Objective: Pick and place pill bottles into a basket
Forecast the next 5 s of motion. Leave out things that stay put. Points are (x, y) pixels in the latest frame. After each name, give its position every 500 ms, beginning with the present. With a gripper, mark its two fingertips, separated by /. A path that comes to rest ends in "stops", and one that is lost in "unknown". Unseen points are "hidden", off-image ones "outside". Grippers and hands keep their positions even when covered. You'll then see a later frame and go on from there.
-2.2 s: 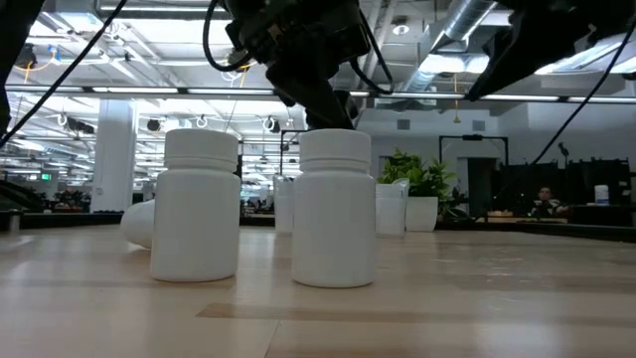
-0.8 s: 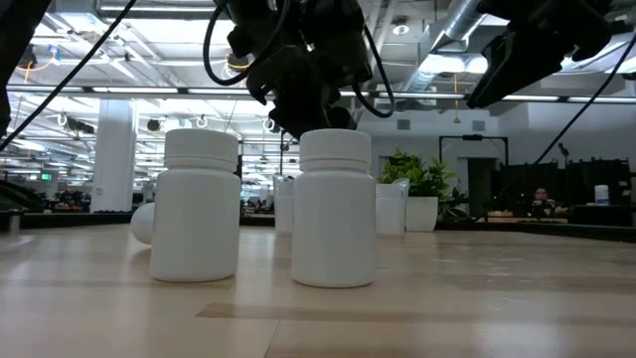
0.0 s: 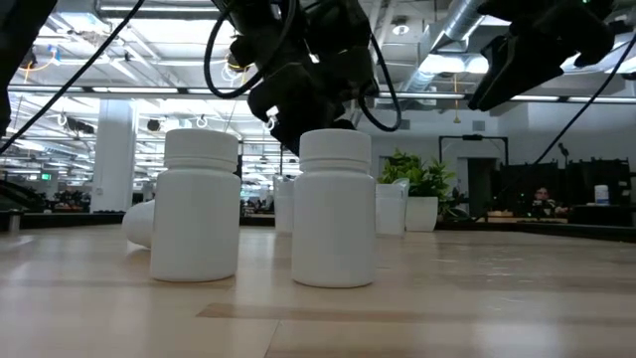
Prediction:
robot's left gripper: (357, 194)/(341, 186) (352, 195)/(342, 188) (345, 189)/(336, 181) (343, 145)/(336, 139) (329, 141)/(330, 138) (334, 138)/(334, 135) (342, 155)/(344, 154) (341, 174)/(342, 174) (343, 181)/(345, 181) (343, 181)/(344, 181) (343, 141)/(340, 137)
robot's right gripper: (479, 108)/(470, 107) (480, 109)/(472, 109) (478, 108)/(471, 107) (468, 109)/(464, 108) (463, 114)/(460, 113) stops

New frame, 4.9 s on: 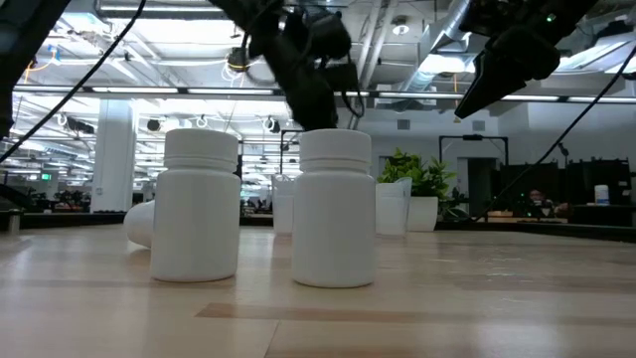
robot's left gripper: (343, 162)/(342, 159) (300, 20)/(286, 1) outside (158, 5)/outside (172, 64)/(137, 33) (174, 65)/(142, 34) stops
robot's right gripper: (458, 116)/(456, 115) (450, 102)/(448, 103) (435, 67)/(434, 74) (415, 83)/(416, 94) (397, 96)/(396, 109) (373, 109)/(370, 126) (369, 119)/(363, 134) (364, 137)/(356, 149) (357, 136)/(348, 146) (352, 170)/(343, 174) (344, 164)/(337, 170)

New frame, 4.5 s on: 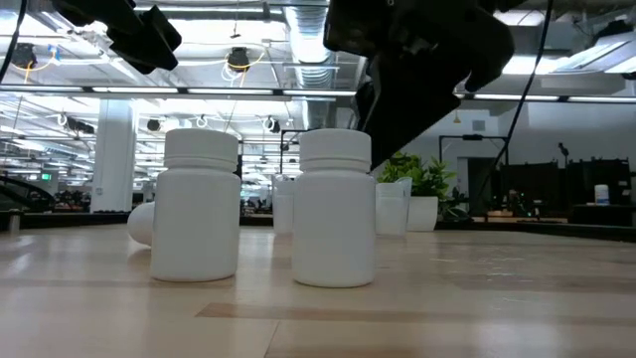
white pill bottle: hidden hidden hidden hidden (320, 159) (318, 129) hidden hidden hidden hidden hidden
robot's right gripper: (352, 170)/(343, 174) (344, 164)/(337, 170) (345, 165)/(338, 171) (335, 168)/(333, 172) (318, 136)/(318, 142) (315, 87)/(314, 93) (312, 116)/(312, 119) (314, 150)/(313, 152) (307, 151)/(306, 153) (307, 166)/(307, 167) (312, 156)/(310, 159)

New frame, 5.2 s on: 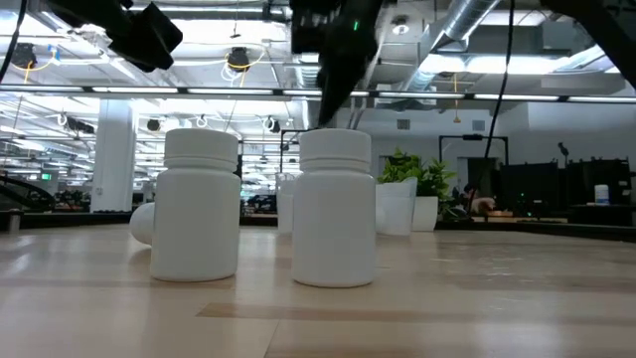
robot's left gripper: (170, 65)/(135, 35) (170, 62)/(131, 34) (160, 65)/(115, 38) (151, 49)/(90, 23) (146, 26)/(75, 1) outside (141, 20)/outside (143, 33)/outside stops
robot's right gripper: (325, 117)/(322, 123) (378, 10)/(370, 35) outside outside/(328, 14) (386, 6)/(358, 34) (435, 42)/(403, 59) (436, 81)/(411, 93) (396, 92)/(383, 113) (374, 75)/(353, 108) (349, 106)/(336, 128) (359, 156)/(338, 172)

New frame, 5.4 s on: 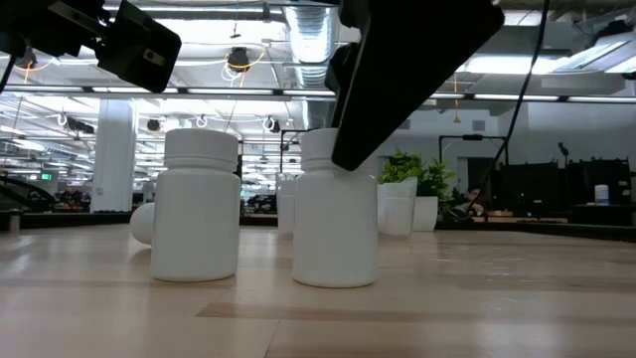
white pill bottle: (336, 208) (344, 179) (325, 98) (329, 106) (338, 137) (345, 164) (348, 181) (344, 184) (340, 186) stops
robot's left gripper: (143, 33)/outside (144, 34)/outside (149, 37)/outside (160, 43)/(97, 5) (170, 49)/(113, 14) (170, 48)/(113, 14) (170, 49)/(113, 14) (170, 49)/(114, 14) (170, 49)/(114, 14) (170, 49)/(114, 14) (164, 32)/outside
robot's right gripper: (345, 158)/(331, 171) (347, 131)/(337, 146) (331, 61)/(325, 74) (329, 90)/(329, 94) (340, 125)/(342, 128) (338, 151)/(341, 153) (339, 168)/(342, 169) (331, 165)/(335, 167) (334, 166)/(338, 168) (354, 140)/(356, 144) (384, 48)/(383, 59)

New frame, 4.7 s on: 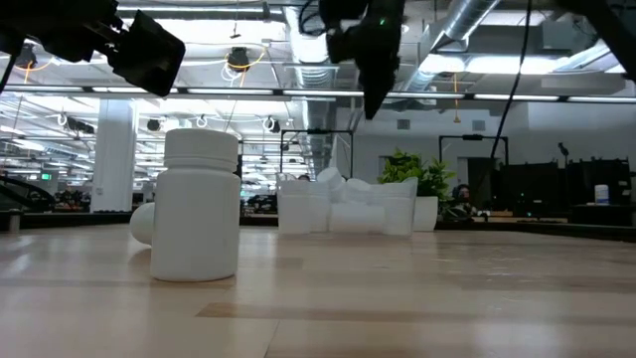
robot's left gripper: (170, 47)/(114, 11) (164, 16)/outside (156, 8)/outside (170, 14)/outside (204, 70)/(136, 14) (213, 129)/(144, 87) (223, 130)/(157, 97) (212, 130)/(138, 102) (215, 126)/(139, 94) (230, 153)/(145, 125) (241, 162)/(156, 135)
robot's right gripper: (368, 113)/(369, 119) outside/(400, 15) outside outside outside/(511, 10) outside/(507, 16) (533, 6)/(495, 30) (531, 6)/(496, 31) (520, 11)/(489, 35) (521, 12)/(490, 36) (523, 19)/(492, 40)

